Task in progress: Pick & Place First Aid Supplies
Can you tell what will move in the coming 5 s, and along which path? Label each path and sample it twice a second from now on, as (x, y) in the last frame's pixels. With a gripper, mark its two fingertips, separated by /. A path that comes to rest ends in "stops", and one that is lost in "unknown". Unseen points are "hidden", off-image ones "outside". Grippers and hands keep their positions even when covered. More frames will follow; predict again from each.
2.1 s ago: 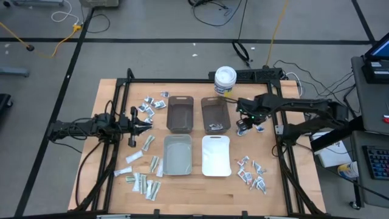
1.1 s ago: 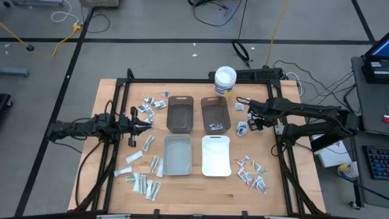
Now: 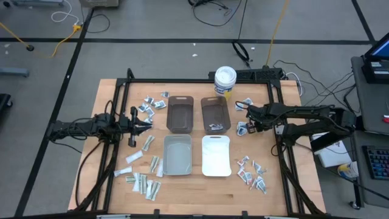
robot's right gripper: (260, 128)/(261, 127) (260, 128)/(260, 128) (259, 124)/(259, 124) (262, 121)/(262, 121) (262, 119)/(262, 119) (251, 115)/(251, 115) (233, 112)/(233, 112) (223, 111)/(223, 111) (218, 117)/(218, 117) (216, 121)/(220, 118) (216, 121)/(220, 116)

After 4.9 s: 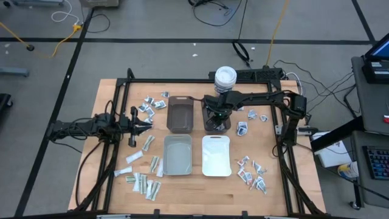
robot's right gripper: (216, 122)/(220, 117) (221, 115)/(225, 110) (228, 114)/(233, 110) (252, 114)/(258, 111) (262, 115)/(268, 113) (261, 118)/(267, 117) (264, 120)/(266, 120) (268, 119)/(268, 119) (269, 111)/(269, 111) (259, 110)/(259, 110) (236, 108)/(236, 108)

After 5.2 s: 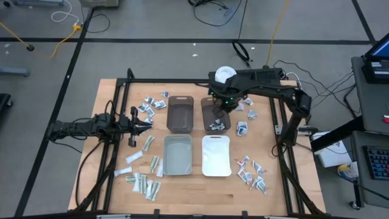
robot's right gripper: (229, 109)/(229, 109) (221, 113)/(221, 113) (218, 119)/(219, 119) (216, 121)/(220, 117) (215, 118)/(219, 114) (221, 116)/(226, 112) (233, 120)/(238, 117) (242, 127)/(247, 124) (242, 133)/(247, 130) stops

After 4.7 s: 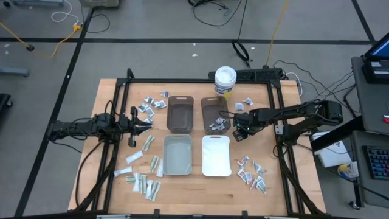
robot's right gripper: (241, 134)/(246, 132) (241, 133)/(246, 129) (241, 133)/(244, 128) (243, 131)/(243, 131) (244, 131)/(244, 131) (241, 128)/(241, 128) (245, 135)/(242, 128) (247, 140)/(244, 133) (246, 139)/(243, 133) (244, 136)/(244, 136) (248, 133)/(248, 133)

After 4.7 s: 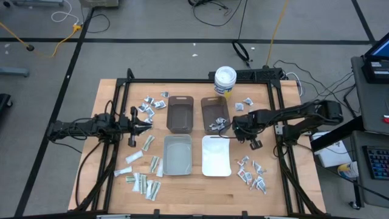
robot's right gripper: (245, 136)/(245, 136) (250, 131)/(250, 131) (240, 125)/(240, 125) (225, 119)/(225, 119) (219, 122)/(219, 122) (219, 126)/(218, 124) (220, 123)/(219, 118) (236, 124)/(236, 119) (240, 126)/(240, 121) (242, 127)/(242, 123) (241, 129)/(240, 125)

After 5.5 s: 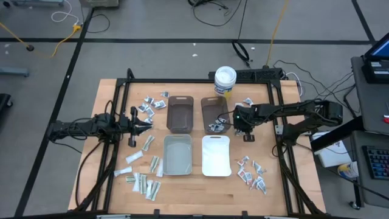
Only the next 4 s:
robot's right gripper: (240, 128)/(240, 127) (241, 124)/(241, 124) (247, 122)/(247, 122) (248, 119)/(248, 119) (232, 114)/(232, 114) (219, 113)/(219, 113) (216, 116)/(216, 115) (216, 116)/(215, 110) (225, 109)/(227, 103)

